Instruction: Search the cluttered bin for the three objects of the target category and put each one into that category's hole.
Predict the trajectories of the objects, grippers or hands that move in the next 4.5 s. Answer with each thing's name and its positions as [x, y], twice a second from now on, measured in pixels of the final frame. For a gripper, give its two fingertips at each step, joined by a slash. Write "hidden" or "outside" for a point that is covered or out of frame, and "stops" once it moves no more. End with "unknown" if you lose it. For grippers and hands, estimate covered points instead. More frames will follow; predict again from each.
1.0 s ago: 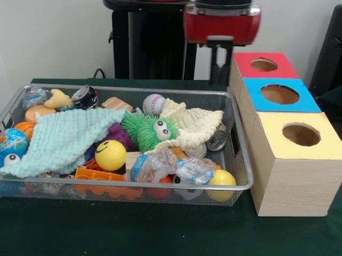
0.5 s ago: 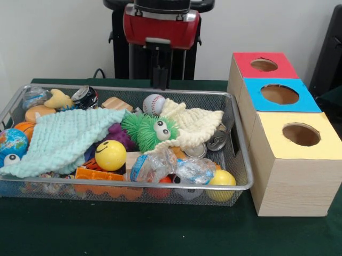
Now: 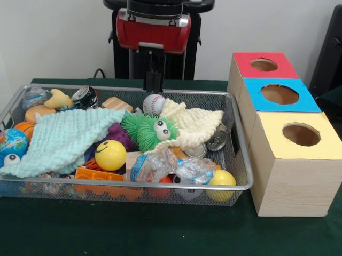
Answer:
gripper: [148, 91]/[148, 91] [153, 96]/[153, 96] [151, 100]/[151, 100] [140, 100]/[140, 100] [128, 101]/[128, 101] [112, 116]/[112, 116] [95, 132]/[95, 132] [82, 145]/[82, 145] [83, 148]/[83, 148] [107, 151]/[79, 151]

